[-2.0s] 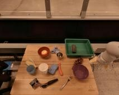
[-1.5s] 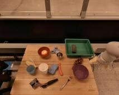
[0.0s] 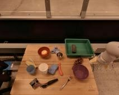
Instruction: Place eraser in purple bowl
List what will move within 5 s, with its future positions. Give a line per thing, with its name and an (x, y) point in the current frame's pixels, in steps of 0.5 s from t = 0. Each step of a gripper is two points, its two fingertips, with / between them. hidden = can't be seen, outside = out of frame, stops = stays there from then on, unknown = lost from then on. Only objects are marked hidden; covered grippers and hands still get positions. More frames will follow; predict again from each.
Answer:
robot's right gripper: (91, 63)/(106, 68) (91, 62)/(106, 68) (83, 56)/(96, 59) (76, 49)/(88, 50) (76, 48)/(87, 49) (75, 46)/(86, 46) (76, 45)/(87, 46) (77, 46)/(88, 47) (77, 47)/(87, 49) (76, 47)/(85, 49) (75, 48)/(84, 49)

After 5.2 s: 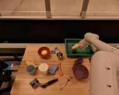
dark rectangular eraser: (74, 49) (74, 49) (74, 49) (75, 48) (76, 46) (79, 44) (82, 46) (84, 52) (84, 55) (84, 58) (84, 63)
robot's right gripper: (74, 48)/(83, 49) (72, 49)/(81, 50) (71, 51)/(80, 51) (74, 51)/(77, 51) (78, 49)/(78, 49) (81, 46)/(81, 47) (84, 50)/(84, 50) (86, 57)/(87, 57) (86, 59)/(87, 59) (85, 60)/(86, 60) (88, 68)/(89, 68)

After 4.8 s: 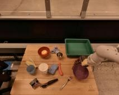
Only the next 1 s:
dark rectangular eraser: (84, 61) (83, 65) (82, 69)
robot's right gripper: (87, 64)/(87, 64) (88, 72)/(91, 72) (81, 74)/(90, 75)

